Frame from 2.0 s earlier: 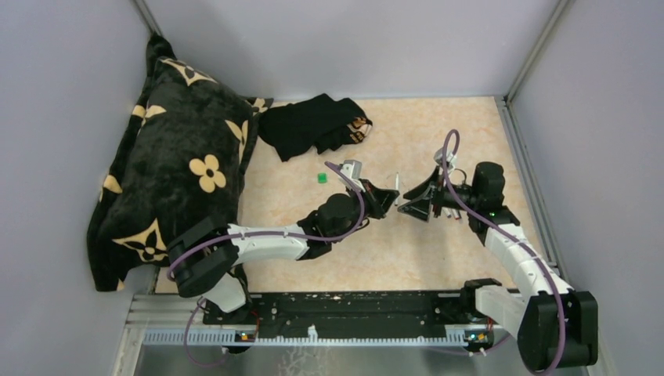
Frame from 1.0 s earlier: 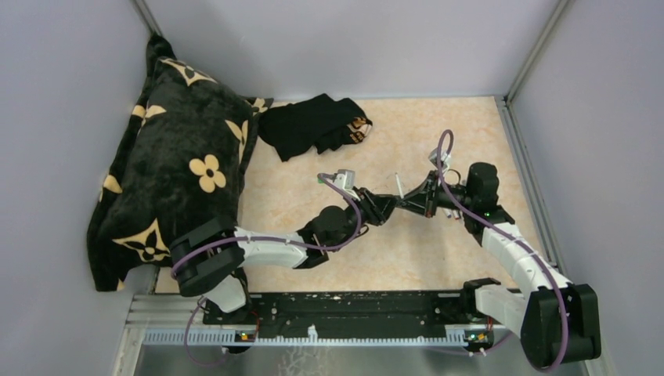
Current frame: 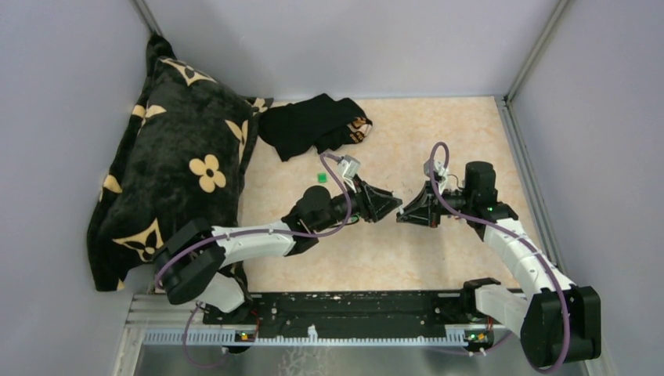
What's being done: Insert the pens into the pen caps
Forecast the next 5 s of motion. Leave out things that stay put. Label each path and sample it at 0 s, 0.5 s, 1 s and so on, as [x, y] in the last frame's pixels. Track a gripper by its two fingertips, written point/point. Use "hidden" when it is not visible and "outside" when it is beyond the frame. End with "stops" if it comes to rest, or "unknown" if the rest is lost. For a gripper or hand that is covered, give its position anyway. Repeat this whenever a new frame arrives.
robot's left gripper: [394, 194]/[401, 200] [402, 198]/[402, 198] [402, 199]/[402, 199] [383, 195]/[394, 204] [326, 203]/[350, 210] [314, 203]/[332, 210] [320, 205]/[328, 209] [319, 210]/[325, 213] [323, 212]/[323, 212] [342, 196]/[342, 196] [362, 198]/[362, 198]

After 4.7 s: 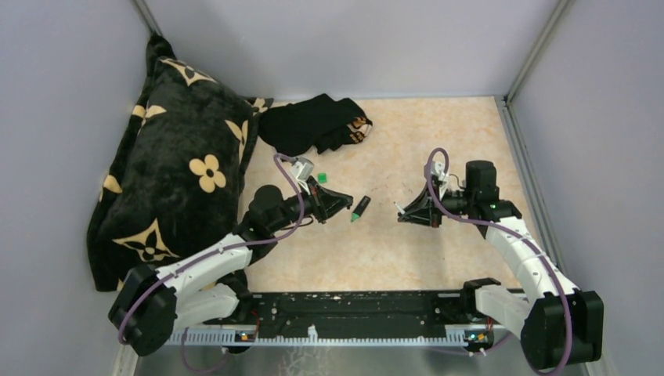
small black pen cap: [349, 206] [372, 204] [386, 198] stops
robot's left gripper: [350, 197]/[350, 197] [374, 198]/[374, 198] [385, 190]/[385, 190] stops

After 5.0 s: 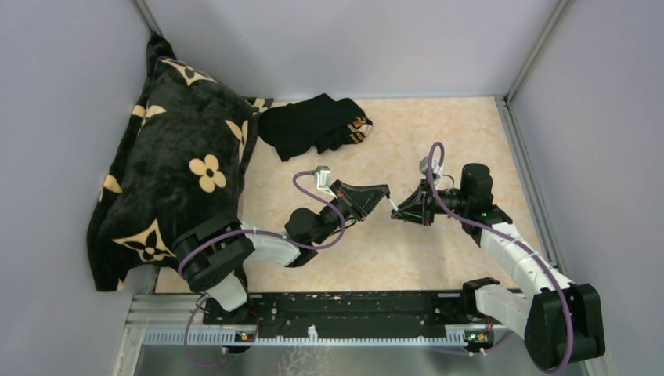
robot's left gripper: [386, 187]/[386, 187] [386, 187]/[386, 187] [386, 187]/[386, 187] [386, 187]/[386, 187] [386, 186]/[386, 186] [387, 188]/[387, 188] [389, 183]/[389, 183] [393, 186]/[393, 186] [395, 200]/[395, 200] [393, 217]/[396, 218] [367, 215]/[379, 226]
robot's right gripper: [391, 214]/[391, 214] [391, 217]/[391, 216] [391, 214]/[391, 214] [391, 216]/[391, 216] [391, 213]/[391, 213] [391, 214]/[391, 214] [390, 208]/[390, 208] [394, 207]/[394, 207] [397, 219]/[397, 219] [397, 223]/[397, 223] [406, 211]/[406, 211]

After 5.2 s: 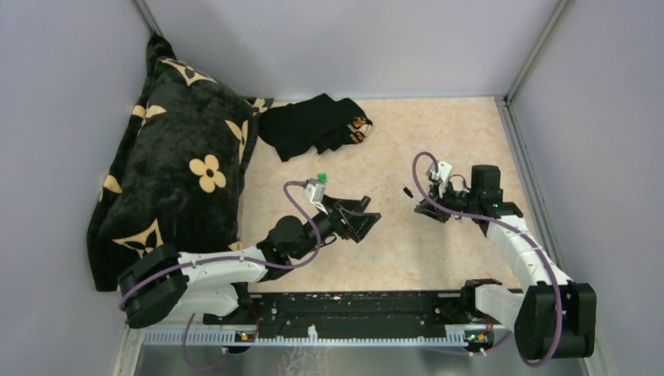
thin white pen: [414, 200] [424, 206] [427, 208] stops
small black pen cap: [408, 192] [418, 196] stops
black highlighter with green tip: [360, 208] [360, 208] hidden hidden hidden [360, 208] [362, 215] [368, 226] [386, 243] [391, 247] [393, 250]
robot's left gripper: [360, 201]/[379, 213] [342, 207]/[365, 217] [346, 202]/[369, 213] [349, 203]/[370, 214] [353, 206]/[365, 213] [354, 206]/[365, 213] [356, 207]/[362, 211] [366, 227]/[371, 230] [385, 243]/[388, 246] [392, 246]/[395, 249] [391, 247]/[395, 250]
robot's right gripper: [415, 207]/[415, 207] [426, 214]/[427, 214] [430, 213]/[435, 211] [428, 204]/[434, 200] [425, 205]/[431, 200] [423, 202]/[428, 196] [422, 200]/[426, 193] [414, 228]/[416, 211] [403, 250]/[399, 231] [396, 254]/[392, 243] [393, 249]/[393, 247]

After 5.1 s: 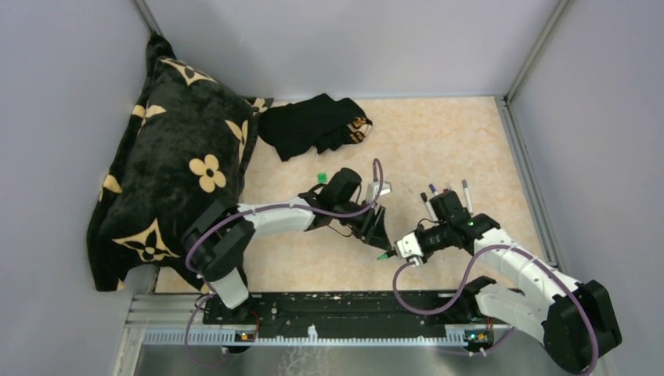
black highlighter with green tip: [393, 251] [395, 244] [396, 242] [396, 242] [396, 242] [397, 241] stops
green highlighter cap: [322, 178] hidden hidden hidden hidden hidden hidden [355, 226] [355, 226] [355, 222] [355, 219]
robot's left gripper: [385, 242]/[391, 248] [345, 194]/[368, 207] [314, 181]/[338, 185] [314, 177]/[328, 180] [320, 176]/[326, 177] [345, 206]/[349, 210] [351, 216]/[360, 229] [353, 237]/[355, 239] [356, 243]/[357, 244] [354, 230]/[356, 231] [347, 215]/[352, 216]
robot's right gripper: [394, 252]/[394, 251] [397, 246]/[397, 244] [398, 245]/[397, 244] [398, 245]/[398, 243] [398, 244]/[398, 243] [399, 244]/[398, 242] [399, 243]/[399, 241] stops

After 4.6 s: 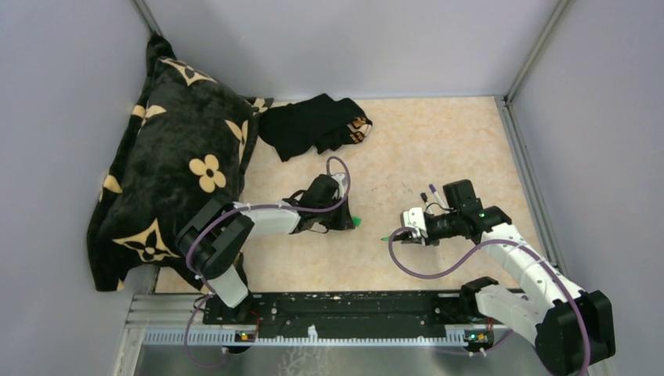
robot's left gripper: [351, 225]/[354, 225] [344, 212]/[351, 213] [332, 202]/[354, 199] [343, 214]/[358, 209] [341, 220]/[357, 214] [345, 220]/[361, 212] [349, 219]/[361, 207] [353, 218]/[365, 207] [354, 214]/[364, 208] stops

